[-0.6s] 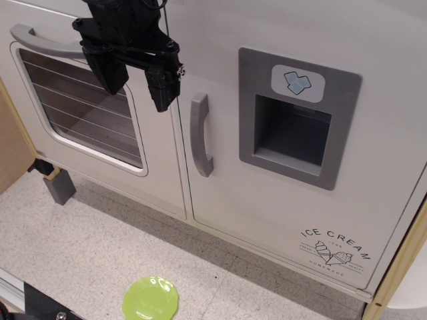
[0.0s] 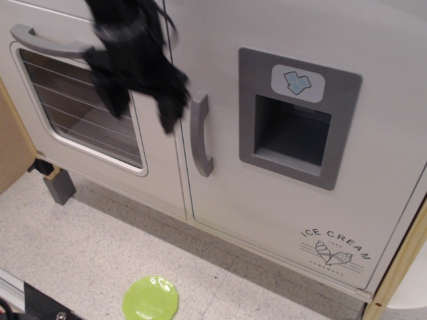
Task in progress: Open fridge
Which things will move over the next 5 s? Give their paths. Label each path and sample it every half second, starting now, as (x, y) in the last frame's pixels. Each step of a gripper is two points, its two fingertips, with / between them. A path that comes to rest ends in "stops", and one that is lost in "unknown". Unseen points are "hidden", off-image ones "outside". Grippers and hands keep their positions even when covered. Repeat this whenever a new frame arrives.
white toy fridge door: (294, 120) (294, 120) (294, 120) (291, 123) (287, 128) (284, 132) (286, 129) (287, 128) (287, 128) (286, 130) (278, 143)
black robot gripper: (118, 117)/(168, 133) (146, 125)/(185, 138) (174, 134)/(201, 144) (181, 145)/(201, 152) (171, 158)/(190, 165) (145, 168)/(173, 181) (95, 156)/(141, 171) (63, 123)/(113, 121) (80, 121)/(129, 114) (99, 130)/(148, 123) (94, 151)/(144, 148)

